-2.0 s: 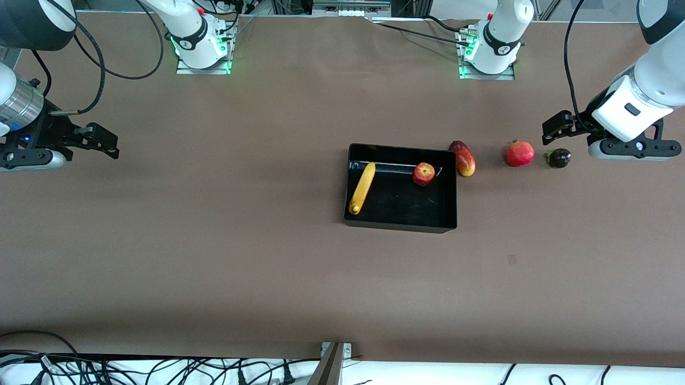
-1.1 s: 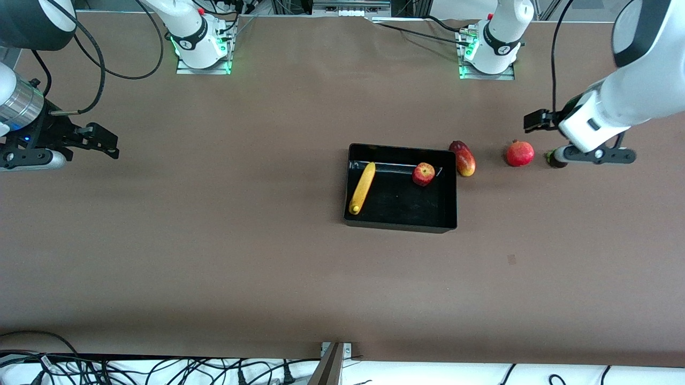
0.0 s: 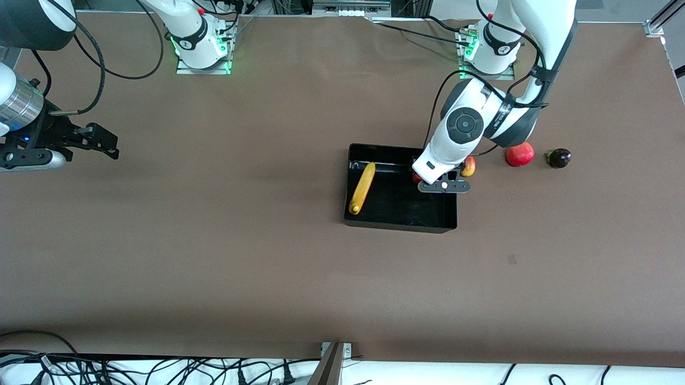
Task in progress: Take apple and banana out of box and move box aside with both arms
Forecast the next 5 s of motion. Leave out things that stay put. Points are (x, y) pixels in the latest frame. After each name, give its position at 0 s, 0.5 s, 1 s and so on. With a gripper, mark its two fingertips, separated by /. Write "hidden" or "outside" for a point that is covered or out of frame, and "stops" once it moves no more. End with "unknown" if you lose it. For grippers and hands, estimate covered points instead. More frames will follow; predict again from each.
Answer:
red-yellow apple: (424, 173) hidden hidden hidden (506, 190) (512, 192) (507, 191) stops
robot's left gripper: (416, 171)/(446, 172) (410, 171)/(438, 171) (411, 171)/(430, 171) (427, 169)/(449, 167) (512, 182)/(535, 187) (500, 184)/(519, 189) (498, 183)/(527, 191) (471, 174)/(503, 185) (374, 167)/(405, 174) (357, 179)/(384, 186) (355, 181)/(382, 189)

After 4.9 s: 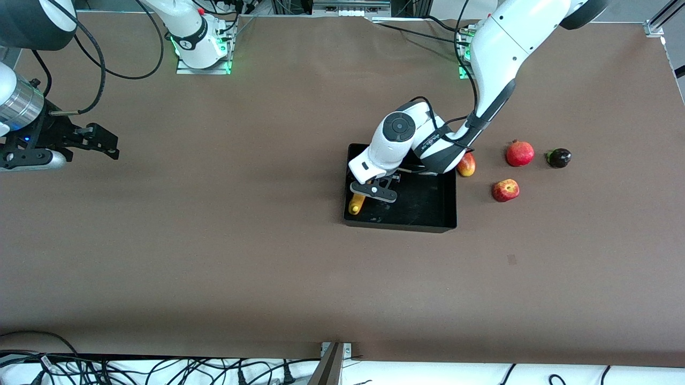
yellow banana: (363, 187) (363, 188) (366, 190) (376, 193) (417, 192) (509, 209) (564, 219) (557, 218) (551, 217) (545, 216) (539, 215)
robot's left gripper: (355, 181)/(382, 189) (356, 182)/(381, 189) (361, 185)/(375, 188) (369, 185)/(381, 188) (408, 177)/(422, 179) (504, 197)/(519, 201) (561, 208)/(574, 212) (550, 209)/(578, 218) stops
robot's right gripper: (73, 157)/(115, 156) (73, 157)/(115, 156) (73, 157)/(115, 156) (73, 157)/(115, 156) (73, 157)/(115, 156) (73, 157)/(115, 156) (73, 157)/(115, 156) (73, 157)/(115, 156) (73, 157)/(115, 156) (120, 167)/(159, 162) (156, 172)/(192, 163)

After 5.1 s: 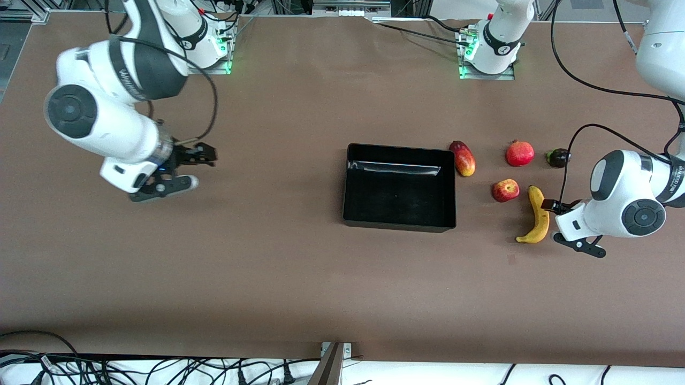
black plastic box: (400, 188) (400, 188) (400, 188) (400, 188) (400, 188) (400, 188) (380, 188) (356, 187) (332, 187) (307, 187) (283, 186)
robot's right gripper: (175, 172)/(209, 163) (283, 183)/(315, 181) (336, 181)/(365, 182) (337, 183)/(365, 184) (337, 183)/(365, 185) (337, 184)/(365, 185) (337, 185)/(362, 186) (342, 187)/(355, 187) (345, 189)/(347, 189) (299, 200)/(301, 200) (219, 207)/(220, 207)

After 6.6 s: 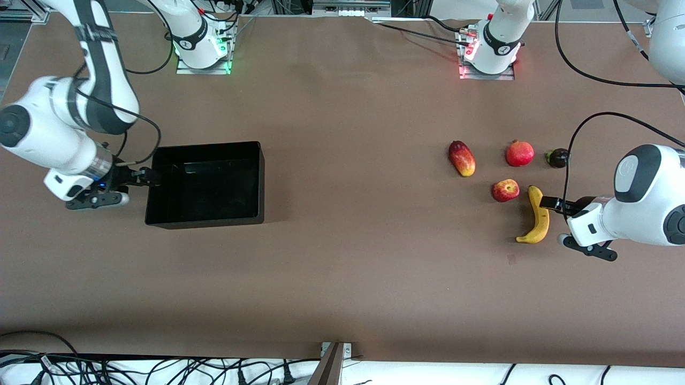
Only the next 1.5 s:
robot's left gripper: (540, 205)/(570, 214) (543, 204)/(573, 214) (573, 166)/(616, 177) (559, 156)/(600, 161)
robot's right gripper: (127, 190)/(159, 186) (86, 182)/(124, 175) (80, 165)/(119, 160) (78, 162)/(117, 158)

